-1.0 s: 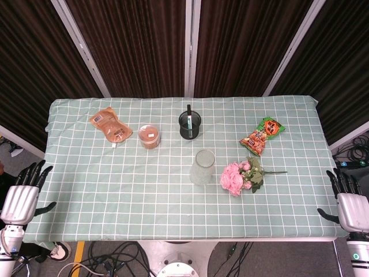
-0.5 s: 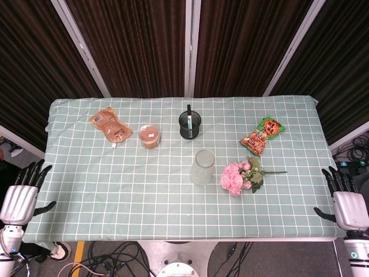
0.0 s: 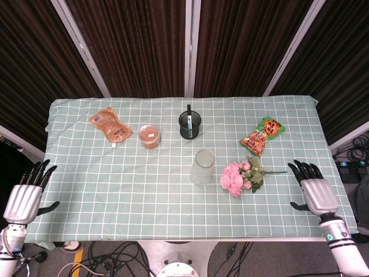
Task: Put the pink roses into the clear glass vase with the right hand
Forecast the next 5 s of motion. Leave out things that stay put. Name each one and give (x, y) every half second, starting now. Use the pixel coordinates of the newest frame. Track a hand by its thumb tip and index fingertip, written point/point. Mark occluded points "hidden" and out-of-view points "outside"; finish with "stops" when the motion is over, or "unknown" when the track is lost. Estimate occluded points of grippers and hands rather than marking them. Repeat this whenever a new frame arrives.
pink rose bouquet: (244, 176) (244, 176) (244, 176) (244, 177) (251, 167) (253, 136) (228, 140) (211, 136) (203, 143) (204, 149) (203, 156)
left robot hand: (59, 203)/(56, 166) (56, 201)/(54, 164) (55, 201)/(52, 165) (55, 203)/(52, 167) (55, 203)/(53, 167) (57, 203)/(55, 167) (55, 203)/(52, 167) (50, 202)/(47, 166) (49, 203)/(45, 167) (49, 204)/(45, 168) (51, 204)/(48, 168)
right robot hand: (291, 203)/(288, 164) (251, 179)/(243, 152) (244, 195)/(230, 160) (242, 188)/(230, 158) (248, 175)/(240, 150) (256, 154)/(245, 113) (238, 155)/(222, 114) (218, 152)/(202, 112) (211, 155)/(196, 119) (212, 160)/(195, 126) (217, 166)/(210, 118)

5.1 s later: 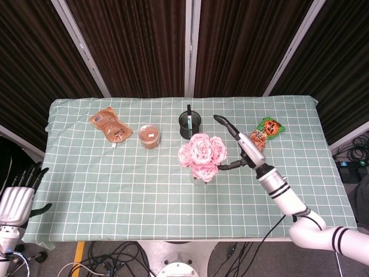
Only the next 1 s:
left robot hand: (51, 204)/(48, 168) (56, 203)/(55, 168) (59, 201)/(58, 165)
right robot hand: (218, 167)/(214, 116) (263, 175)/(262, 132) (305, 198)/(308, 159)

